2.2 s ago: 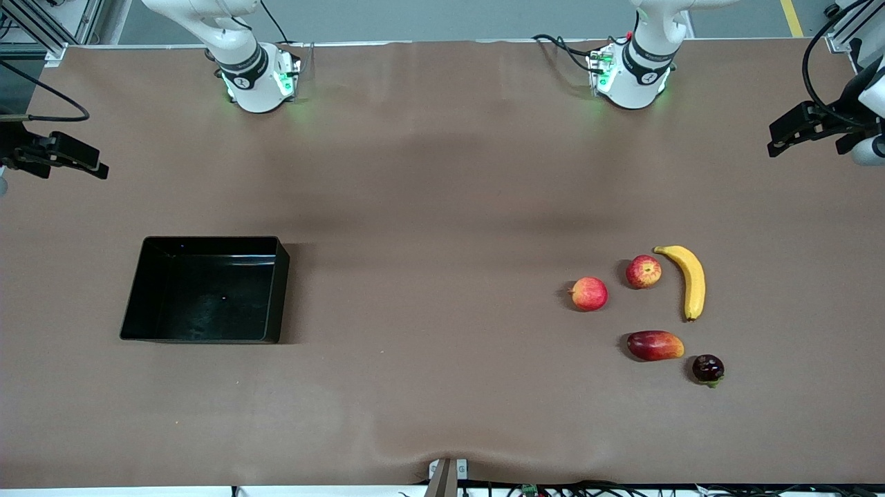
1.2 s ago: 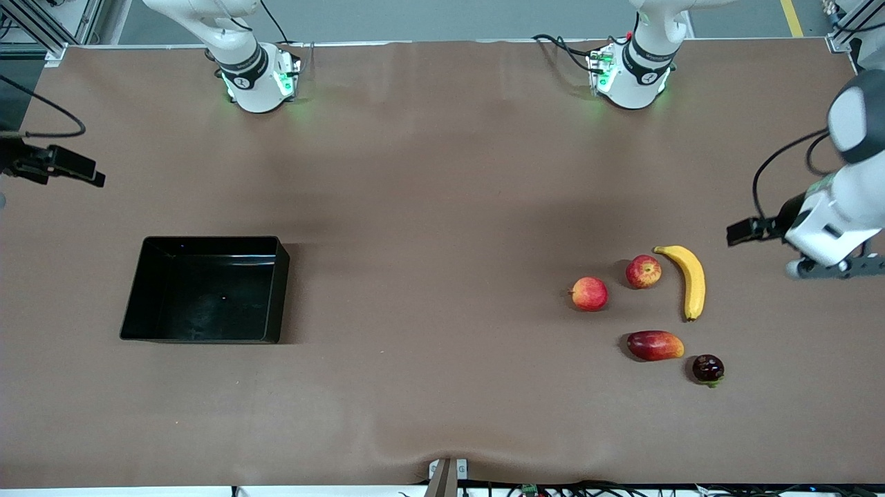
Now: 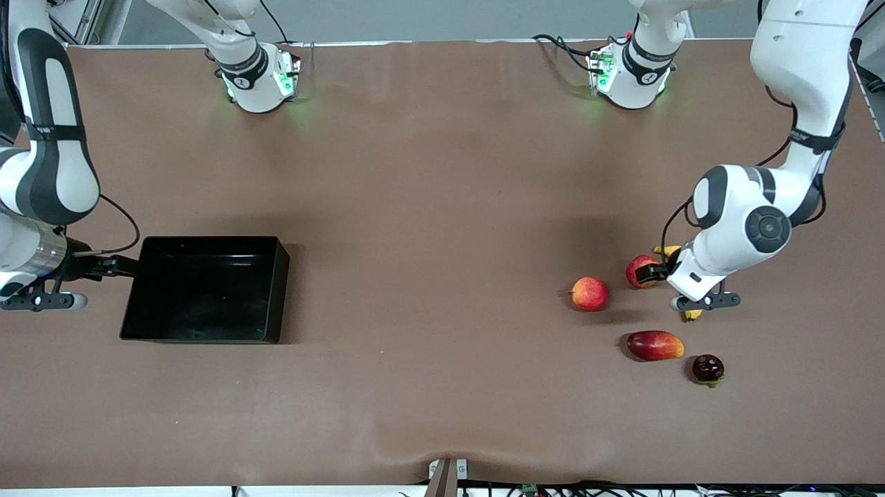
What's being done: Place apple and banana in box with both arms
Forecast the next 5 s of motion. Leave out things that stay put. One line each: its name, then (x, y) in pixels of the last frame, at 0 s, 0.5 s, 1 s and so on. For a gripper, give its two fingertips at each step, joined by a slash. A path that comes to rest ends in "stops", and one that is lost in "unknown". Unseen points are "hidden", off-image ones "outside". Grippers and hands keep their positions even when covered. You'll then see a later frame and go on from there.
black box: (205, 289) (205, 289) (205, 289) (205, 288) (206, 286) (214, 279) (284, 272) (359, 269) (422, 266) (461, 264) (476, 261)
red apple: (643, 272) (643, 272) (655, 265) (649, 259) (615, 253) (585, 253) (552, 254) (526, 252) (506, 250) stops
robot's left gripper: (642, 281)/(679, 277) (629, 280)/(660, 278) (636, 277)/(664, 275) (640, 263)/(672, 261) (599, 262)/(631, 257) (565, 267)/(598, 260) (537, 271)/(568, 261) (507, 264)/(537, 253) (489, 269)/(519, 256) (480, 268)/(508, 255) (496, 265)/(523, 252)
robot's right gripper: (101, 276)/(142, 275) (107, 289)/(145, 286) (122, 291)/(158, 289) (134, 289)/(163, 288) (147, 292)/(149, 291) (144, 286)/(145, 286) (212, 280)/(213, 280) (301, 266)/(302, 266) (361, 261)/(362, 261) (413, 251)/(415, 251) (412, 250)/(437, 254)

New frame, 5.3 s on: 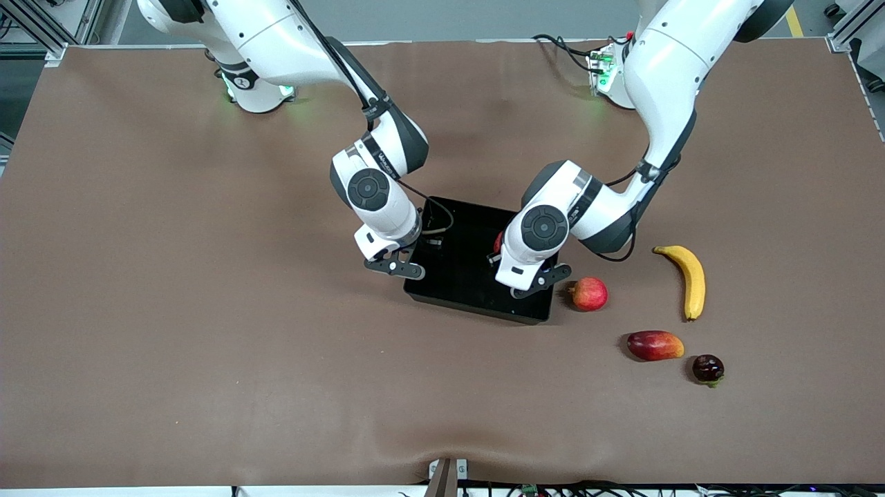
yellow banana: (689, 279) (689, 279) (689, 279) (689, 279) (689, 279) (688, 280) (684, 284) (655, 282) (549, 262) (489, 255) (468, 255)
robot's left gripper: (499, 260)/(524, 248) (498, 269)/(523, 257) (499, 282)/(531, 266) (591, 292)/(631, 272) (683, 289)/(720, 273) (679, 280)/(714, 268) (681, 280)/(696, 275) (655, 281)/(672, 279) (541, 260)/(557, 257) (479, 250)/(494, 247) (466, 251)/(481, 250)
robot's right gripper: (406, 249)/(440, 255) (389, 257)/(425, 264) (309, 264)/(349, 267) (229, 258)/(268, 262) (168, 230)/(209, 236) (122, 210)/(168, 214) (85, 185)/(135, 188) (69, 175)/(123, 175) (63, 163)/(119, 163) stops

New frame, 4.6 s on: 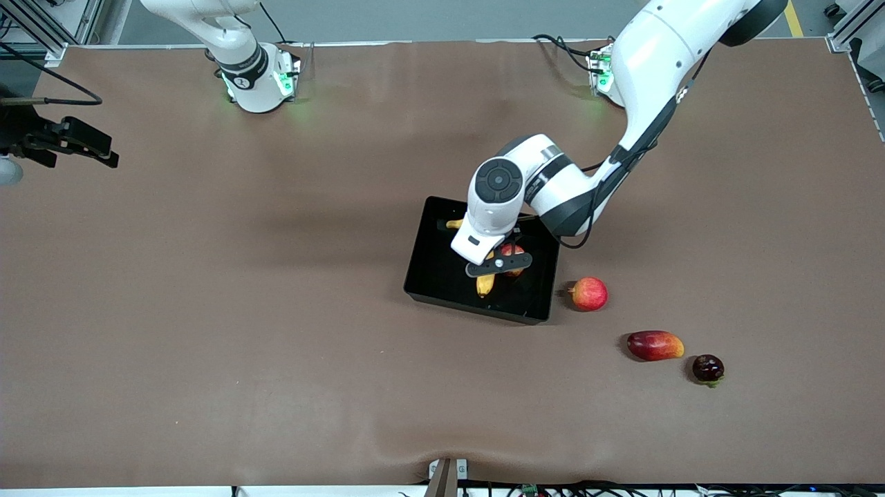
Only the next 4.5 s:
yellow banana: (480, 254) (465, 255) stops
robot's left gripper: (478, 251)/(493, 248) (463, 252)/(478, 251) (453, 260)/(478, 258) (506, 295)/(547, 286) (634, 297)/(682, 282) (717, 258)/(773, 245) (750, 200)/(812, 192) (768, 163)/(832, 160) (754, 149)/(817, 145) (758, 149)/(819, 146)

